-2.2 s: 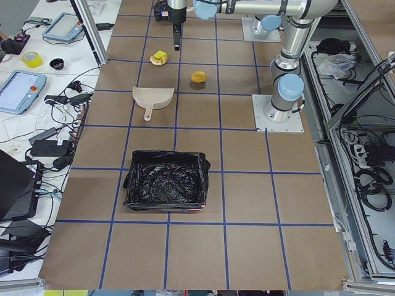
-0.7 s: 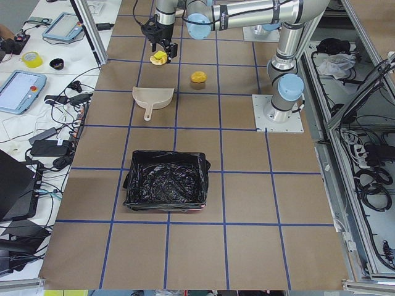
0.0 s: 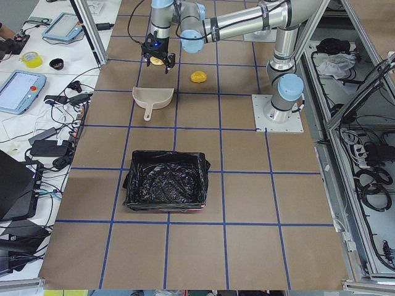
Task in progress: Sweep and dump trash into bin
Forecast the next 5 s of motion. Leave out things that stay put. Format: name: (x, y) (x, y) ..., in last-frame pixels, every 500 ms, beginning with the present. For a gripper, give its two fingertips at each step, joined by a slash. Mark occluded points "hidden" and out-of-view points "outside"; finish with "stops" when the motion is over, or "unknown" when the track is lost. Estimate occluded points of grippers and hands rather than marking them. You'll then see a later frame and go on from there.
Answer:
beige dustpan: (152, 100) (152, 100) (152, 100) (152, 100) (152, 100) (152, 100) (152, 100) (152, 99) (151, 99) (149, 93) (147, 84)
robot's left gripper: (166, 74)/(149, 67) (163, 82)/(145, 81) (155, 94)/(137, 95) (150, 104)/(133, 106) (153, 109)/(137, 109) (158, 117)/(142, 117) (155, 117)/(140, 116) (154, 117)/(138, 117) (153, 115)/(140, 114) (150, 114)/(144, 114) (146, 103)/(140, 103)
robot's right gripper: (186, 0)/outside (186, 2)/outside (187, 7)/outside (185, 12)/(184, 4) (184, 15)/(183, 7) (184, 15)/(183, 8) (186, 16)/(185, 11) (185, 15)/(185, 12) (185, 14)/(185, 12) (184, 12)/(184, 10) (180, 7)/(179, 5)

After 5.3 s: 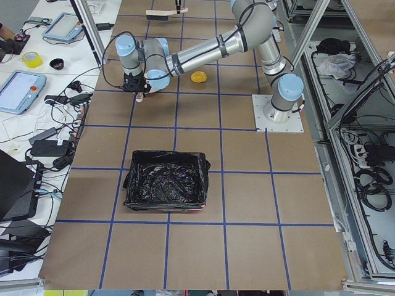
beige dustpan: (146, 80) (148, 76) (151, 73) (153, 70) (155, 69) (157, 68) (158, 66) (159, 65) (157, 65) (159, 68) (166, 74)
beige hand brush with black bristles: (165, 14) hidden hidden hidden hidden hidden hidden hidden hidden (186, 34) hidden
robot's left gripper: (144, 97)/(138, 96) (146, 90)/(140, 90) (148, 85)/(142, 84) (151, 80)/(145, 80) (152, 78)/(147, 78) (154, 81)/(149, 80) (155, 79)/(150, 79) (155, 79)/(150, 78) (153, 81)/(148, 79) (153, 81)/(148, 80) (156, 83)/(150, 82)
robot's right gripper: (178, 14)/(178, 12) (183, 28)/(184, 26) (185, 38)/(186, 35) (182, 45)/(183, 43) (185, 50)/(185, 48) (184, 53)/(185, 51) (183, 52)/(184, 50) (188, 44)/(189, 42) (194, 35)/(195, 33) (203, 33)/(204, 30) (216, 34)/(216, 31)

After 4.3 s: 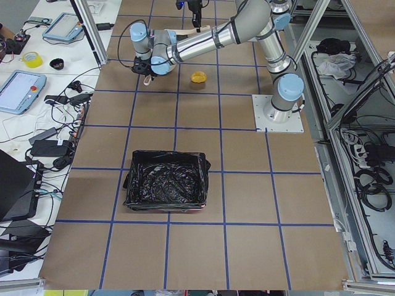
beige dustpan: (157, 65) (164, 71) (171, 77) (178, 83) (181, 88) (185, 92) (190, 95) (189, 89) (189, 84) (188, 78) (188, 71)
beige hand brush with black bristles: (186, 34) hidden hidden hidden hidden hidden hidden hidden hidden hidden (207, 41)
yellow and green sponge: hidden hidden hidden (180, 78) hidden hidden hidden hidden hidden hidden (193, 66)
pale croissant: hidden hidden hidden (181, 81) (184, 86) (186, 89) hidden hidden hidden hidden (191, 71)
robot's left gripper: (152, 80)/(147, 79) (155, 83)/(149, 82) (162, 87)/(156, 87) (174, 100)/(168, 100) (181, 107)/(174, 107) (187, 108)/(181, 108) (192, 110)/(186, 109) (192, 104)/(186, 104) (190, 100)/(185, 100) (190, 98)/(185, 97) (187, 90)/(182, 89)
robot's right gripper: (198, 33)/(199, 31) (211, 33)/(212, 30) (222, 36)/(222, 33) (228, 47)/(229, 44) (227, 58)/(227, 55) (225, 63)/(226, 60) (225, 66)/(225, 63) (224, 70)/(224, 67) (221, 73)/(221, 70) (221, 62)/(222, 59) (220, 46)/(220, 43)

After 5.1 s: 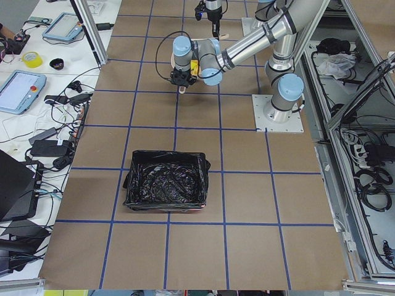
beige dustpan: (188, 70) (178, 71) (168, 72) (159, 73) (145, 88) (132, 103) (137, 126) (147, 152) (157, 177) (160, 185) (164, 191)
beige hand brush with black bristles: (207, 41) (197, 32) (187, 23) (178, 13) (173, 11) (169, 9) (169, 11) stops
yellow and green sponge: (193, 66) (183, 67) (173, 68) (163, 68) (155, 84) (146, 100) (151, 128) (159, 154) (167, 181) (166, 185) (165, 186)
pale croissant: (191, 71) (181, 73) (172, 74) (163, 76) (153, 90) (144, 104) (148, 130) (158, 155) (167, 180) (168, 186) (168, 190)
orange-yellow bread roll: hidden hidden hidden hidden hidden (154, 94) hidden hidden (177, 171) (178, 174) (178, 177)
robot's left gripper: (187, 87)/(181, 86) (186, 86)/(181, 85) (176, 88)/(170, 87) (160, 94)/(154, 93) (149, 107)/(142, 107) (141, 129)/(133, 130) (146, 159)/(138, 159) (156, 187)/(147, 187) (158, 210)/(149, 210) (154, 225)/(145, 225) (147, 219)/(137, 218)
robot's right gripper: (217, 42)/(218, 39) (211, 34)/(212, 31) (204, 25)/(205, 22) (192, 13)/(192, 10) (185, 8)/(186, 6) (181, 7)/(182, 4) (181, 11)/(181, 8) stops

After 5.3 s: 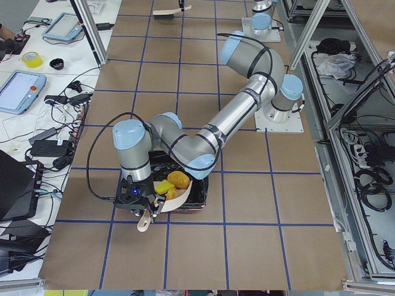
beige dustpan: (165, 195) (167, 192) (168, 190) (158, 170) (144, 140) (132, 120) (128, 108) (128, 100) (136, 100) (139, 100) (142, 99)
pale croissant: (168, 193) (166, 183) (164, 173) stops
orange-yellow bread roll: (178, 179) (182, 174) (185, 168) stops
robot's left gripper: (154, 221)/(144, 221) (156, 222)/(146, 222) (152, 210)/(142, 209) (141, 188)/(131, 187) (129, 159)/(120, 157) (119, 138)/(110, 136) (114, 122)/(106, 120) (125, 117)/(117, 117) (133, 116)/(127, 116) (137, 116)/(131, 116) (138, 115)/(132, 115)
robot's right gripper: (182, 12)/(182, 9) (182, 12)/(182, 9) (182, 12)/(182, 6) (179, 8)/(179, 0) (179, 1)/outside outside outside outside outside (186, 1)/outside (185, 0)/outside

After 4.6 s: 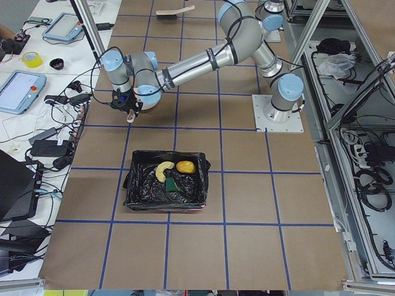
beige dustpan: (139, 101) (143, 99) (148, 99) (153, 100) (154, 101) stops
robot's left gripper: (137, 116)/(131, 116) (140, 115)/(133, 114) (150, 115)/(144, 115) (153, 115)/(147, 114) (154, 116)/(148, 115) (157, 117)/(146, 117) (157, 113)/(140, 112) (144, 105)/(125, 102) (140, 91)/(122, 84) (139, 75)/(127, 63) (146, 62)/(140, 50)

